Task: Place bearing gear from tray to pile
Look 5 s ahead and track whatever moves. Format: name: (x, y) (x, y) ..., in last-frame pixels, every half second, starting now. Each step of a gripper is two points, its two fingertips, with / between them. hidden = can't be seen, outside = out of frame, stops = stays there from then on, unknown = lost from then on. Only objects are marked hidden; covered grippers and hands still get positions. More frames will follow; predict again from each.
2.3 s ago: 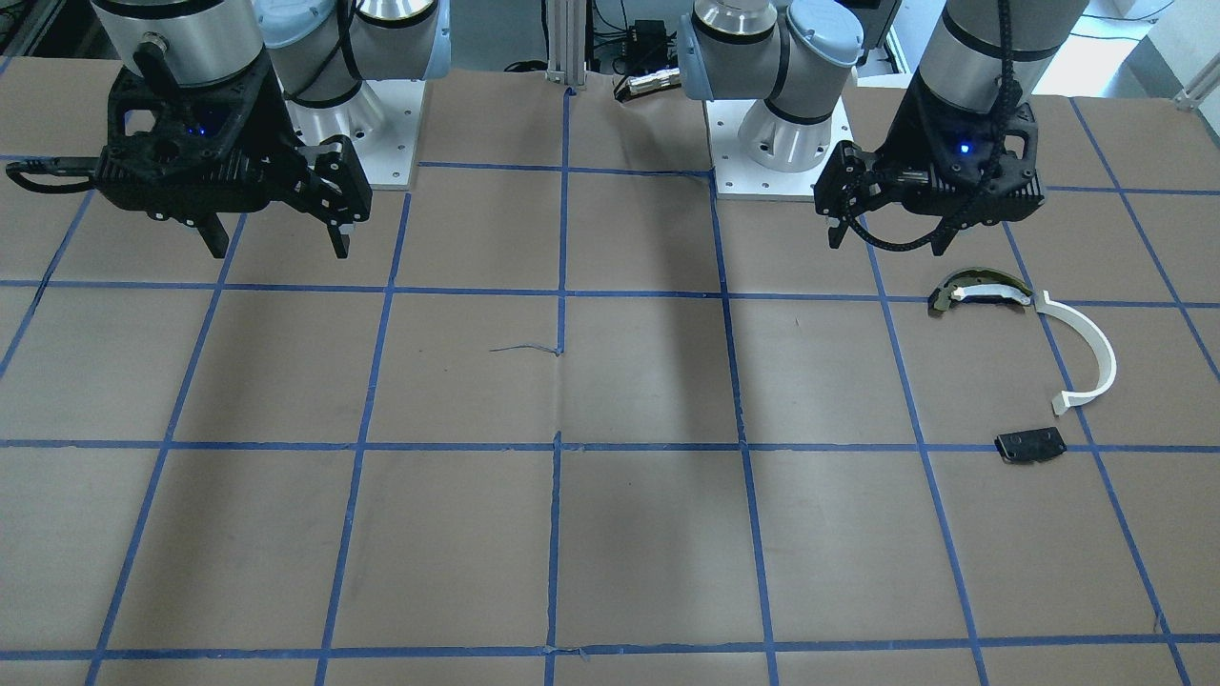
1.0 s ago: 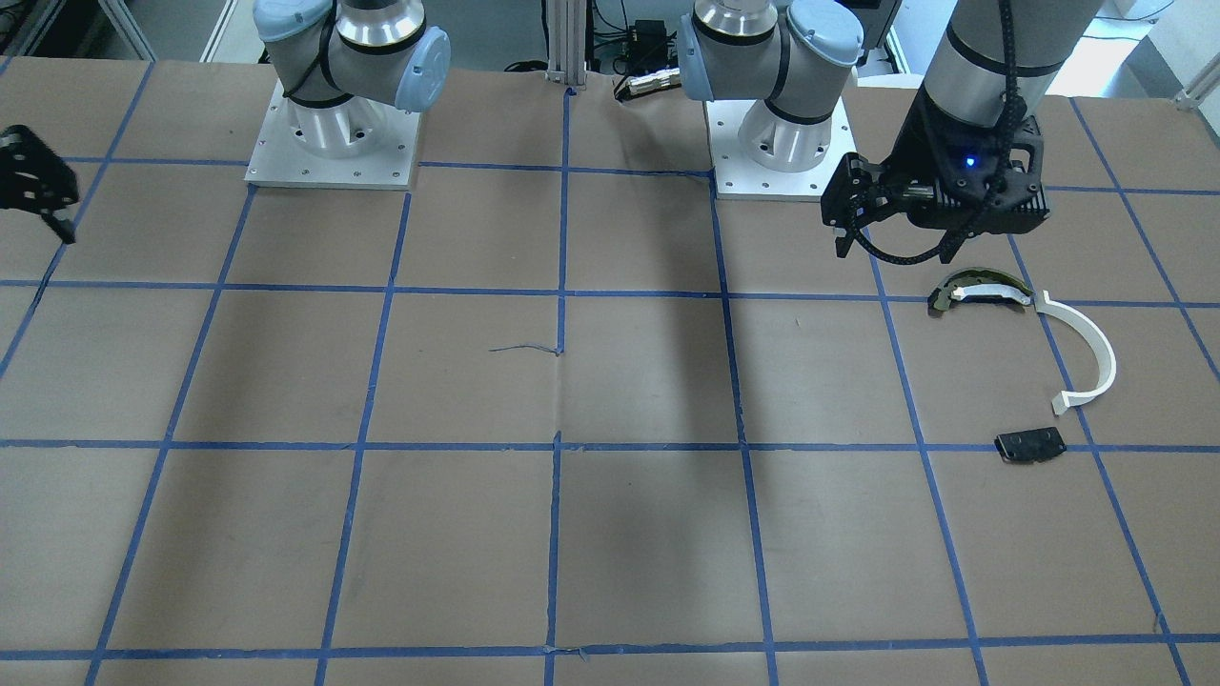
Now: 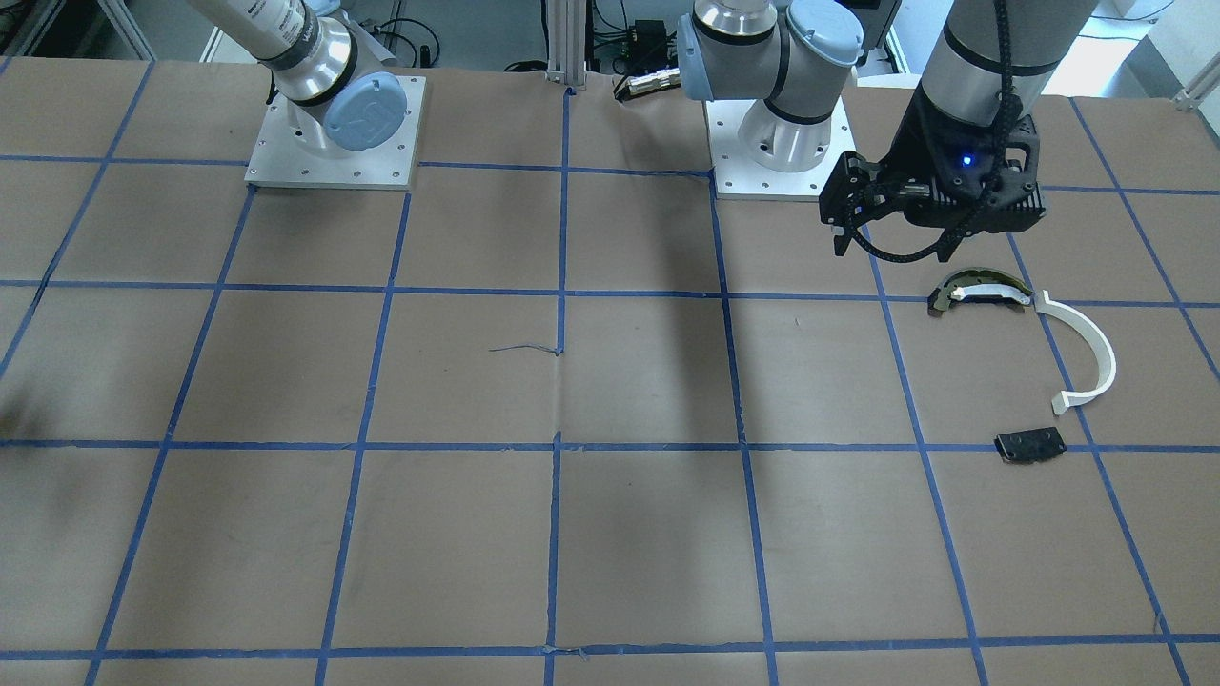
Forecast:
robot's right gripper: outside outside outside outside outside outside outside (165, 270)/(139, 278) (446, 321)/(424, 324) (545, 347)/(526, 350) (551, 369)/(512, 374)

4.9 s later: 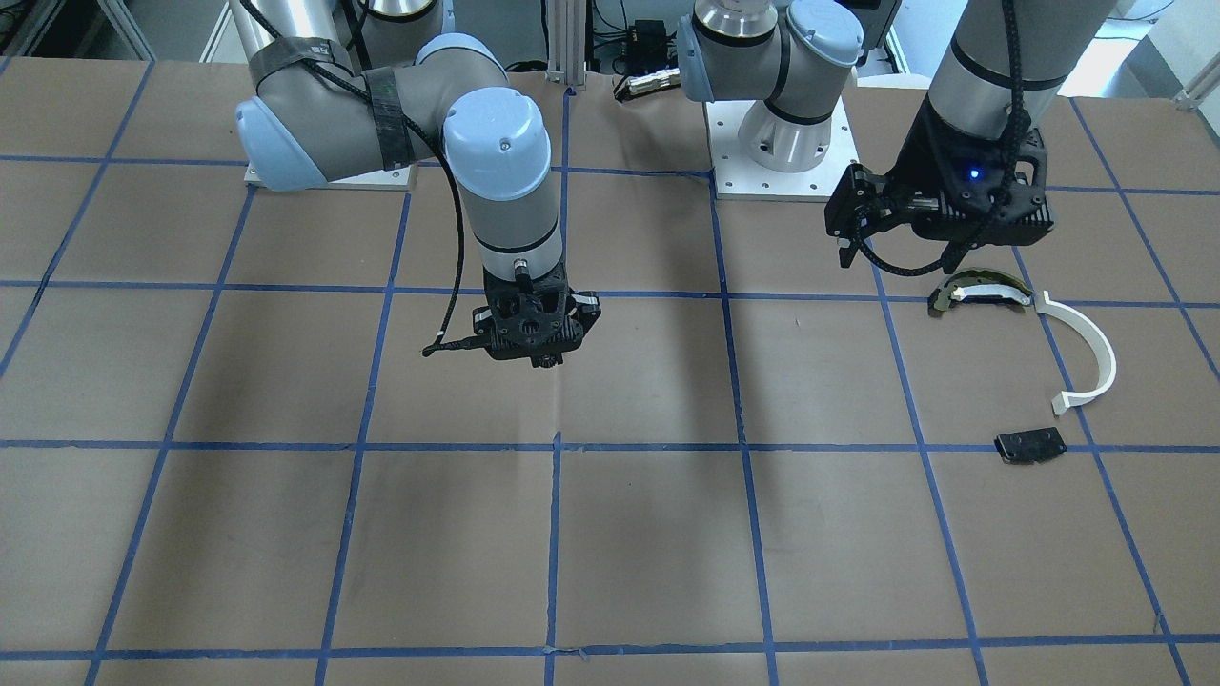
robot's left gripper: (934, 275)/(842, 269) (928, 285)/(839, 280) (855, 300)/(772, 292) (719, 323)/(645, 312) (689, 363)/(621, 351) (675, 377)/(611, 363) (677, 374)/(616, 359) (674, 378)/(617, 364) (656, 377)/(633, 372) (669, 393)/(652, 389) (830, 434)/(811, 432)
robot's right gripper: (554, 364)/(526, 368) (443, 382)/(360, 398) (71, 357)/outside outside outside outside outside outside outside outside outside

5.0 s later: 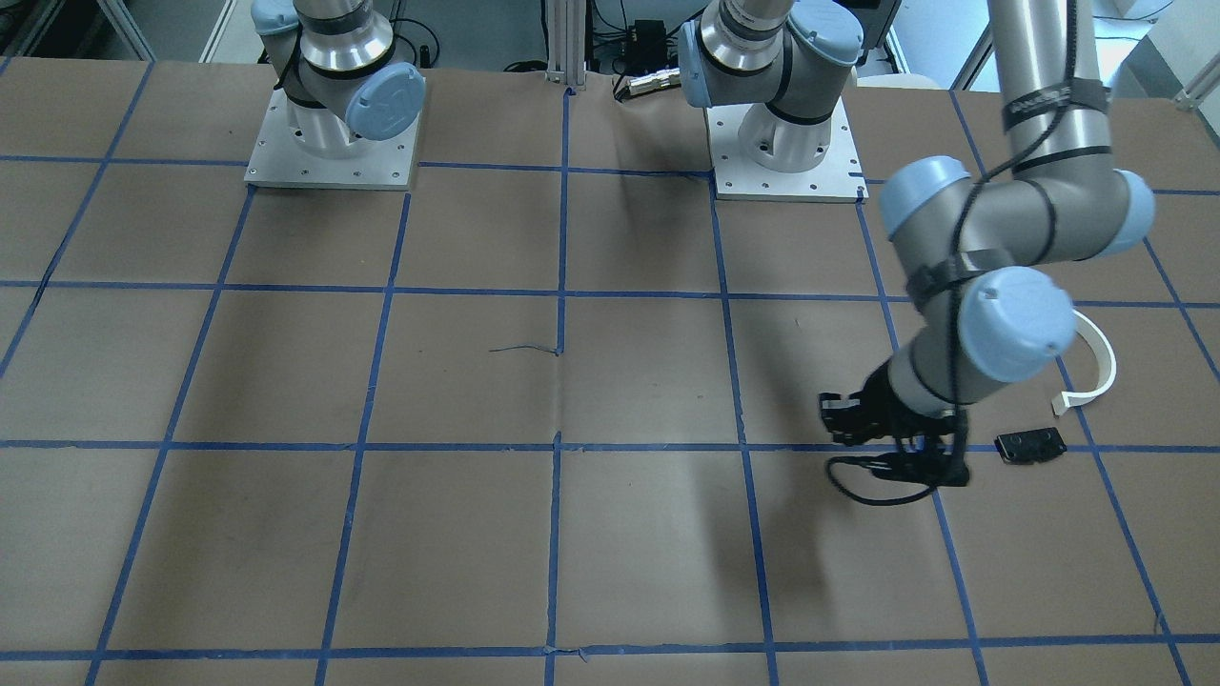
robot's left gripper: (852, 434)/(833, 432) (1018, 391)/(1001, 390) (1043, 361)/(1029, 362) (1023, 369)/(1008, 369) (1043, 380)/(999, 380) (1049, 408)/(978, 401) (927, 423)/(854, 415) (790, 420)/(720, 413) (732, 411)/(668, 424) (698, 415)/(638, 438) (690, 418)/(639, 439)
robot's right gripper: outside outside (185, 246)/(155, 261) (482, 305)/(456, 312) (583, 339)/(556, 346) (592, 331)/(521, 347) (457, 288)/(361, 301) (346, 250)/(240, 253) (362, 256)/(259, 264) (350, 268)/(247, 270) (340, 263)/(237, 262)

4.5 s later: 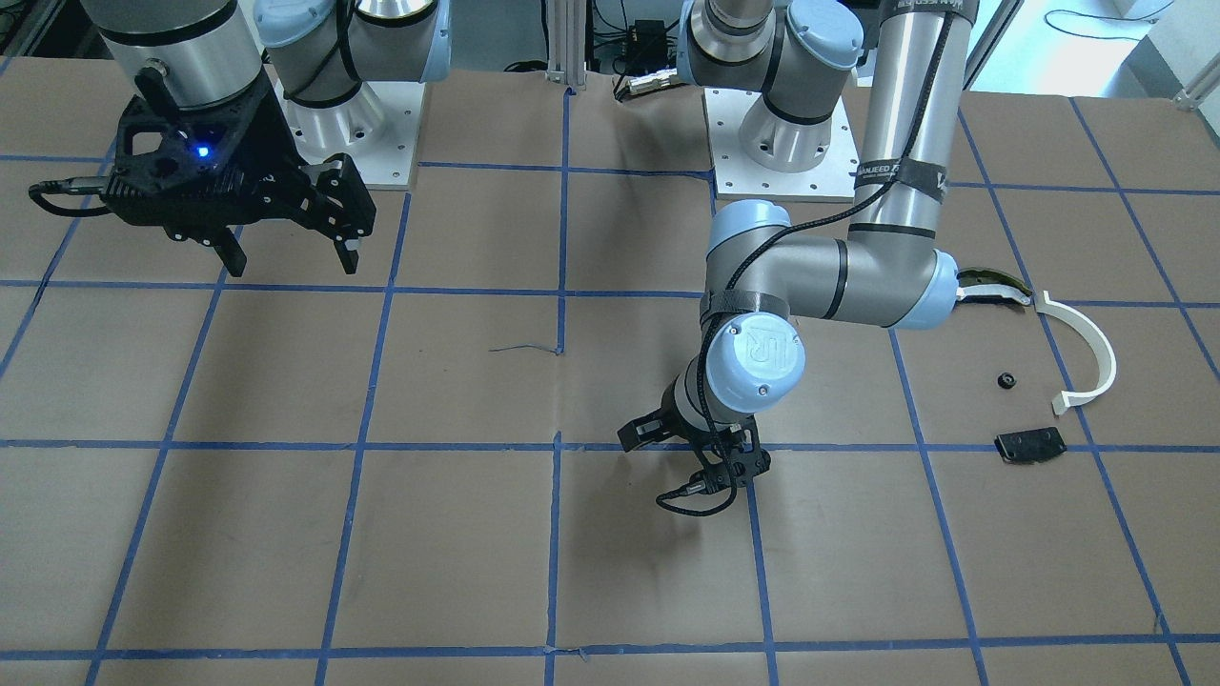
robot's left gripper: (698, 415)/(638, 438) (690, 418)/(639, 439) (668, 428)/(658, 432) (767, 447)/(757, 449) (948, 400)/(937, 401) (1003, 359)/(994, 359) (1001, 357)/(993, 357) (998, 363)/(989, 363) (1024, 367)/(975, 368) (1024, 373)/(969, 375) (1055, 387)/(988, 386)

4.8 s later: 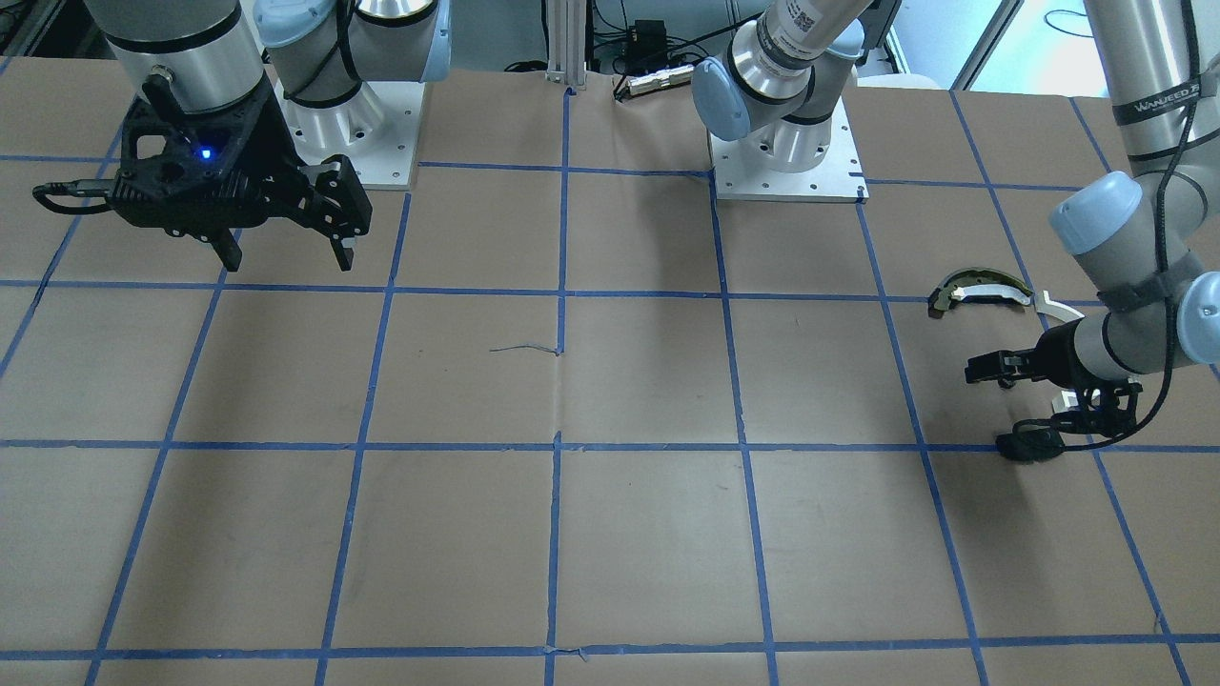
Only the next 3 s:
robot's left gripper: (1034, 379)/(973, 380) (1062, 393)/(986, 392) (988, 357)/(901, 359) (900, 302)/(814, 308) (893, 277)/(808, 285) (895, 274)/(808, 277) (891, 270)/(805, 271)

